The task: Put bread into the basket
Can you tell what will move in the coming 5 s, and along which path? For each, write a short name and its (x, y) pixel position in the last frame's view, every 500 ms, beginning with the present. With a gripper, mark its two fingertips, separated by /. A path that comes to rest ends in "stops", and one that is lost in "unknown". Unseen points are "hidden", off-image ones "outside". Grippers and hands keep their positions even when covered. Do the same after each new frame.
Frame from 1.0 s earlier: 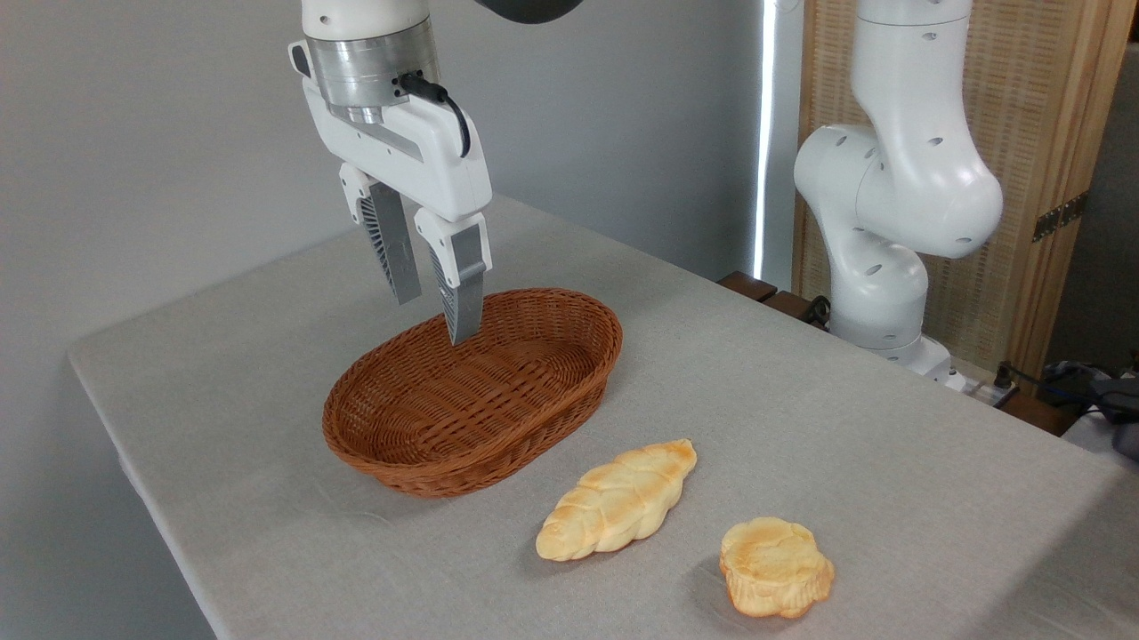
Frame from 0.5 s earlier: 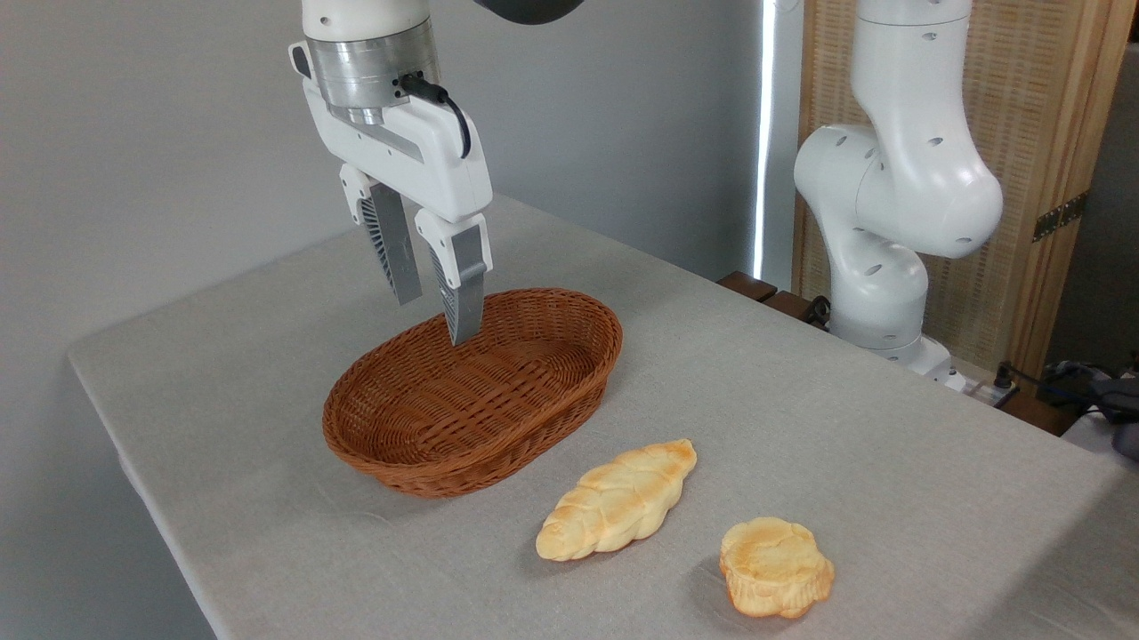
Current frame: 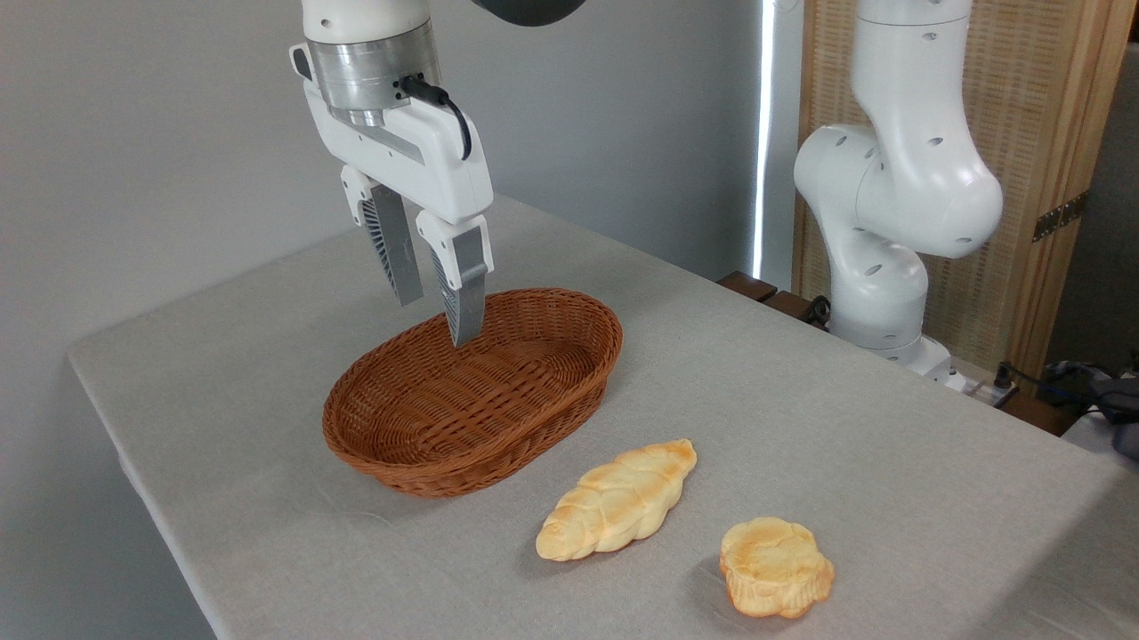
long braided bread: (616, 501) (616, 501) (616, 501) (616, 501) (616, 501) (616, 501) (615, 500) (614, 499) (605, 490) (572, 459) (505, 365)
white gripper with gray fingers: (411, 302)/(466, 343) (450, 320)/(504, 364) (516, 385)/(581, 433) (549, 438)/(618, 489) (567, 468)/(634, 517) (587, 482)/(650, 524) (591, 484)/(647, 524) (598, 483)/(639, 517) (595, 476)/(625, 500) (565, 439)/(595, 463) (496, 347)/(526, 369)

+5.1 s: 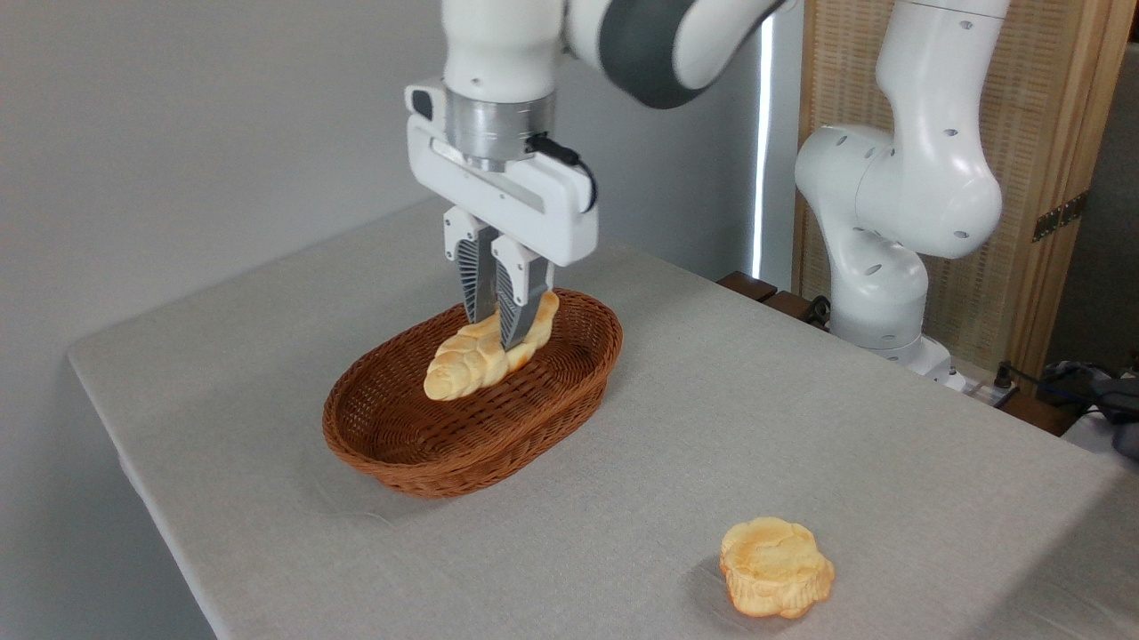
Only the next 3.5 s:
long braided bread: (491, 347) (473, 388) (468, 393) (468, 391) (473, 398) stops
white gripper with gray fingers: (482, 329)/(513, 350) (463, 372)/(495, 393) (450, 368)/(495, 402) (444, 362)/(494, 397) (432, 342)/(489, 380) (418, 313)/(474, 352) (411, 309)/(468, 348) (405, 306)/(462, 345)

